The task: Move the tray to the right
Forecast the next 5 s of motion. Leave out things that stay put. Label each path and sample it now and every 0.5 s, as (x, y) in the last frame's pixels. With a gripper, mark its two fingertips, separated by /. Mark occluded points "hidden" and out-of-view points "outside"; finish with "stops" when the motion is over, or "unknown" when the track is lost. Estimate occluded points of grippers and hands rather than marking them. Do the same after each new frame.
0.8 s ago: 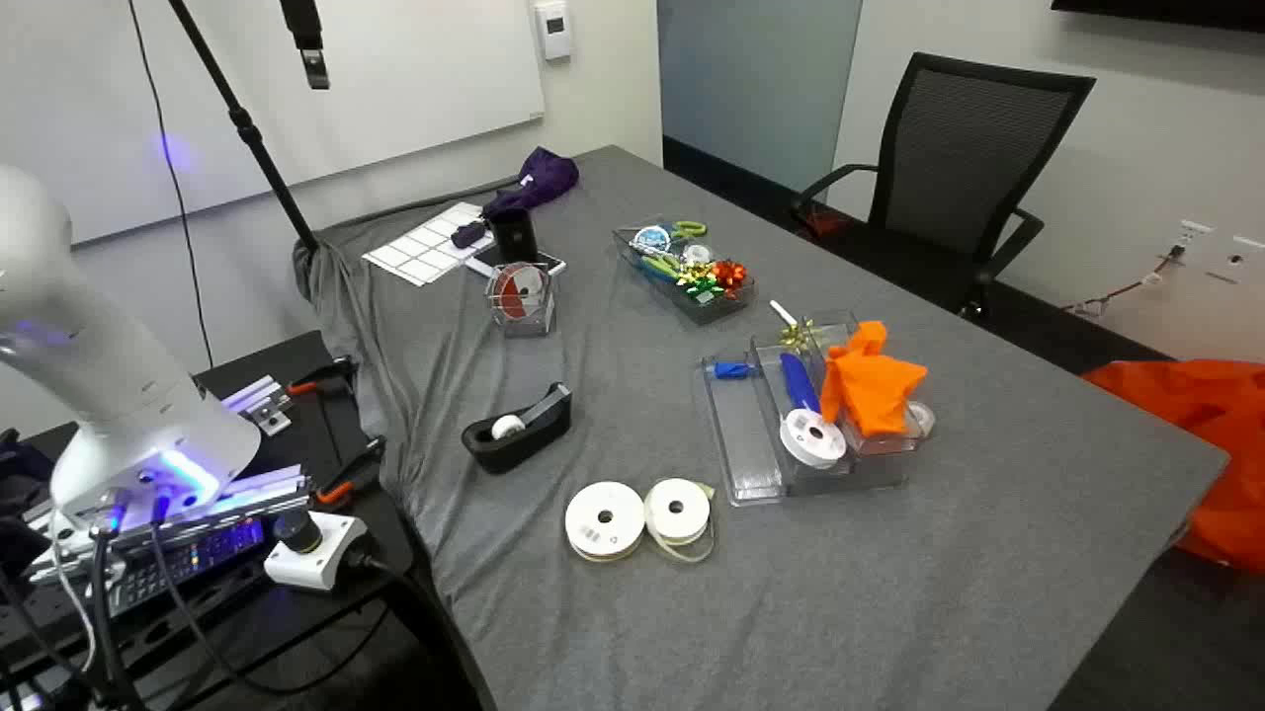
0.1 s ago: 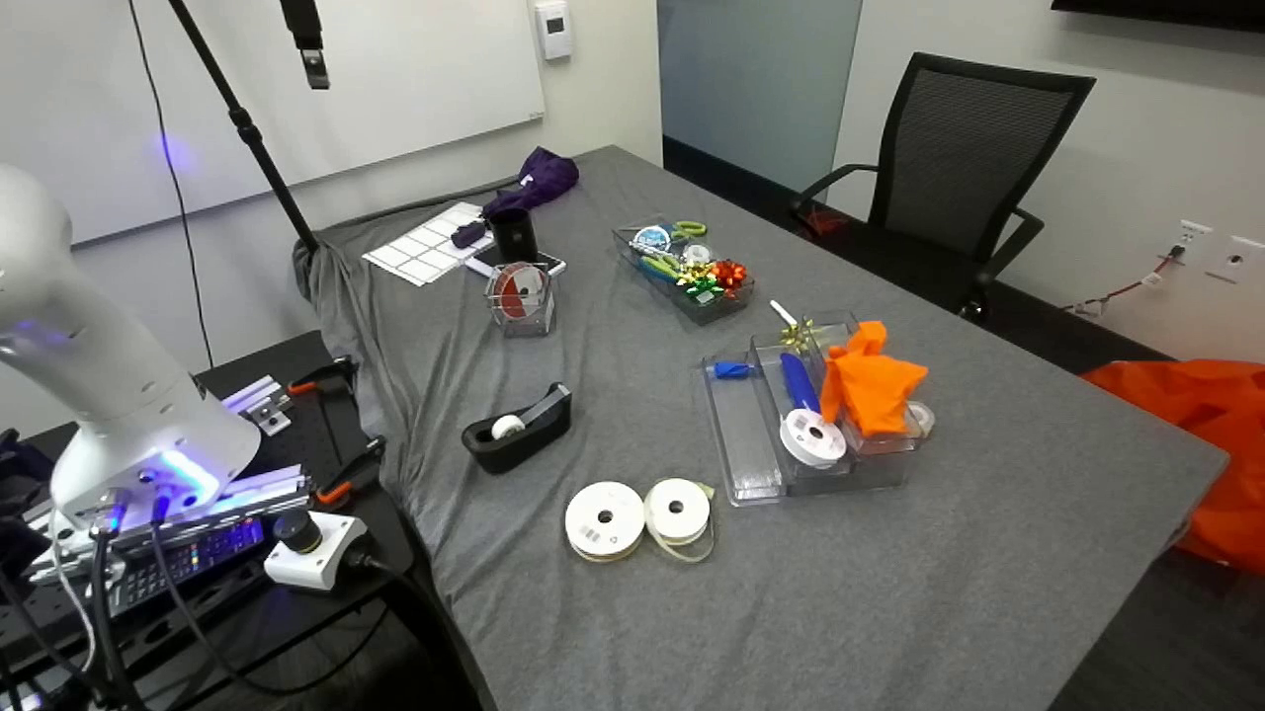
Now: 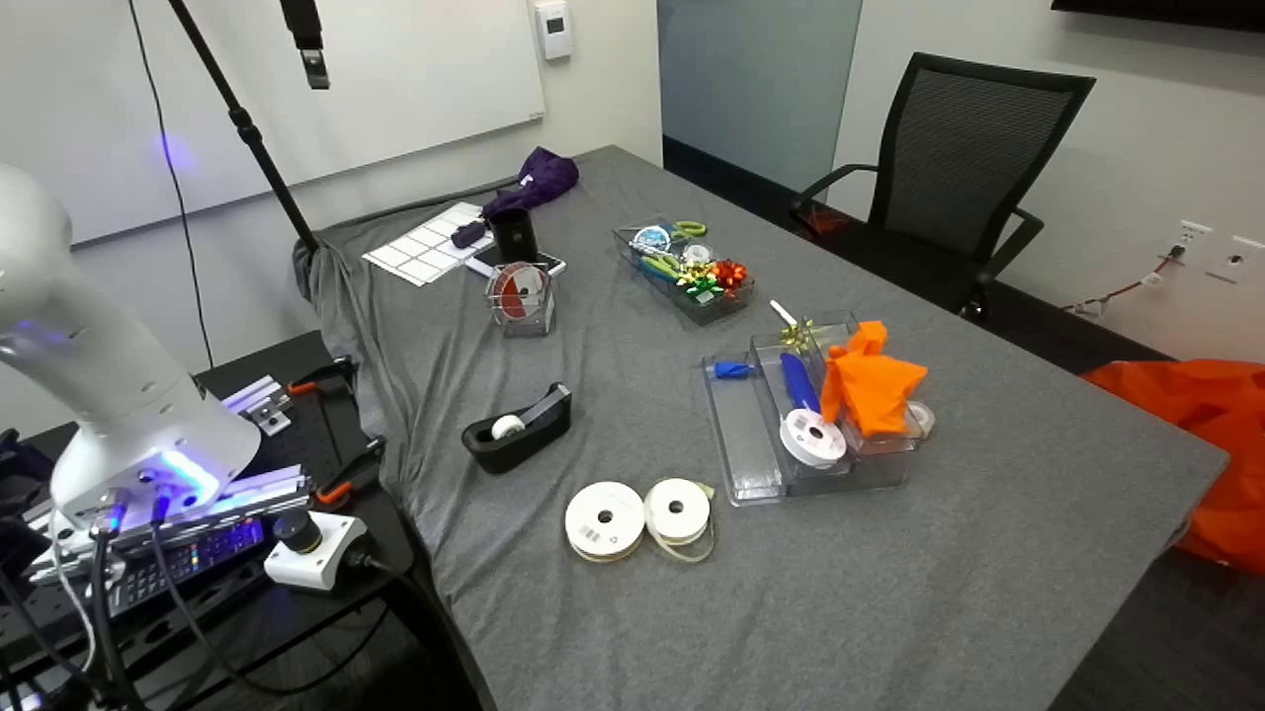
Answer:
gripper: (325, 84)/(321, 80) (325, 84)/(321, 80) (325, 84)/(321, 80) (364, 85)/(361, 73) (438, 131)/(445, 106) (489, 208)/(497, 179) (513, 257)/(515, 226) (515, 261)/(515, 228) (517, 271)/(519, 237) (527, 304)/(530, 269) (535, 324)/(536, 287)

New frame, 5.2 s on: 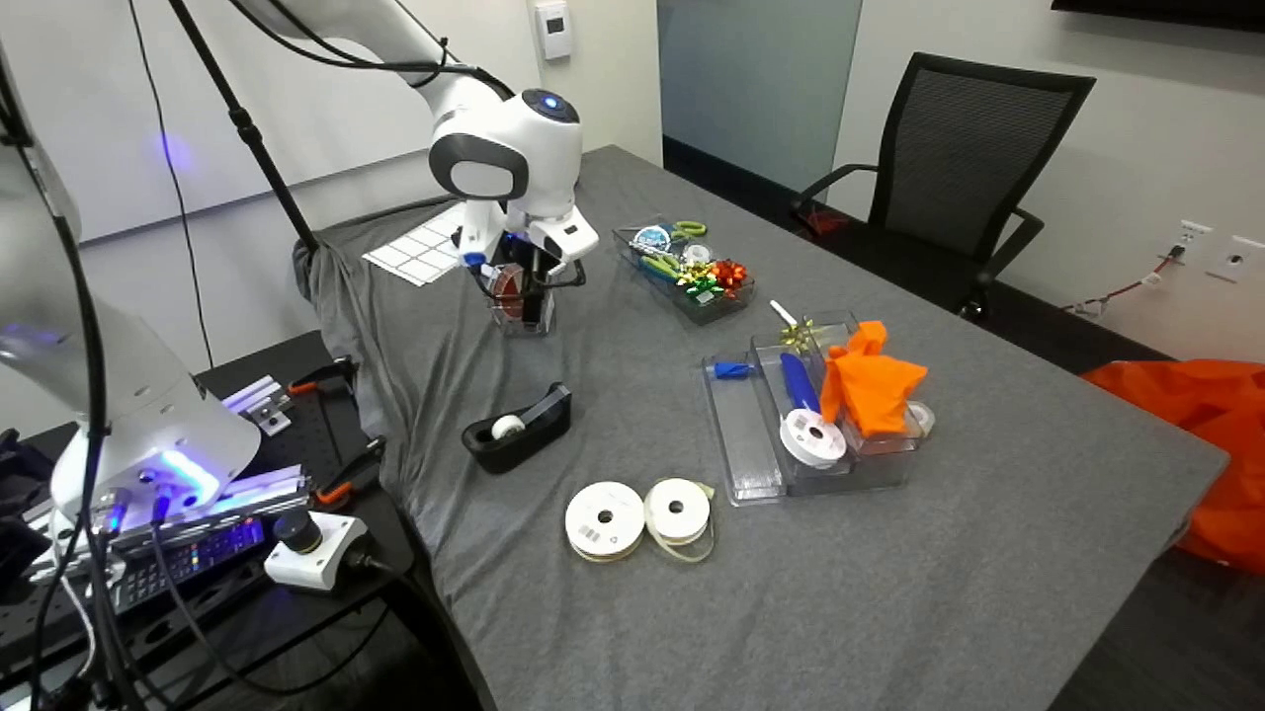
small clear tray with red ribbon spools: (520, 298) (520, 298) (520, 298) (520, 298) (523, 297) (540, 277) (572, 258) (610, 274) (634, 295) (642, 304) (645, 310)
gripper: (532, 329)/(532, 293) (528, 335)/(527, 301) (533, 323)/(534, 307) (537, 316)/(537, 313) (539, 316)/(539, 313) (547, 290)/(548, 287) (572, 270)/(574, 267) (596, 283)/(599, 281) (622, 308)/(625, 306) (629, 312)/(640, 306) (620, 311)/(655, 293)

